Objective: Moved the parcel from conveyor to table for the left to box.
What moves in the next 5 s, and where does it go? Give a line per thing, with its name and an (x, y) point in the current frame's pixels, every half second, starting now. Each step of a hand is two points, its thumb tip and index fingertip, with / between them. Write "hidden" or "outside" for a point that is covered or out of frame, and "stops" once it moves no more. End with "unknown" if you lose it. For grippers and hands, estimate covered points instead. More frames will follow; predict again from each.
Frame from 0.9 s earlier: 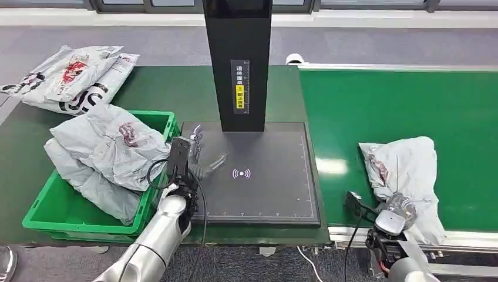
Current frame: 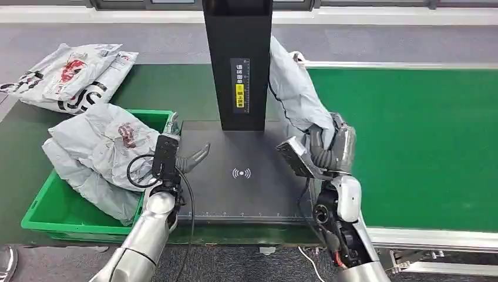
light grey plastic parcel with red logo: (300, 104) (258, 132) (237, 156) (219, 177) (219, 180) (219, 181) (212, 176) (223, 148) (185, 142) (147, 135) (115, 131)
left robot hand: (209, 144)/(176, 114) (204, 136)/(169, 105) (205, 140)/(170, 103) (216, 150)/(187, 108) (230, 162)/(221, 130) (232, 167)/(240, 148) (220, 164)/(223, 151) (217, 129)/(210, 107) (177, 132)/(167, 111) (137, 134)/(124, 115) (104, 138)/(89, 120)
right robot hand: (314, 129)/(334, 115) (247, 153)/(283, 104) (245, 163)/(276, 114) (256, 162)/(281, 119) (274, 145)/(295, 110) (275, 135)/(294, 104) (272, 138)/(293, 107) (281, 145)/(303, 116) stops

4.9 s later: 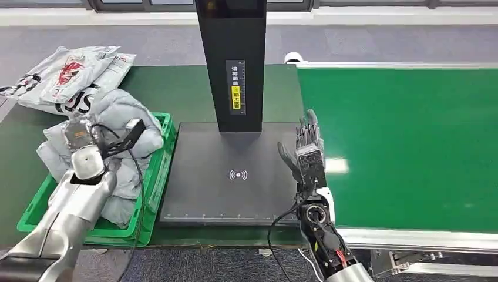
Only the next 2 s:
light grey plastic parcel with red logo: (116, 130) (110, 137) (104, 144) (100, 148) (100, 148)
left robot hand: (104, 136)/(90, 118) (102, 145)/(86, 130) (101, 154)/(82, 142) (98, 150)/(75, 131) (96, 125)/(61, 86)
right robot hand: (279, 143)/(303, 119) (276, 146)/(299, 122) (273, 150)/(296, 124) (275, 152)/(296, 126) (282, 153)/(303, 129)

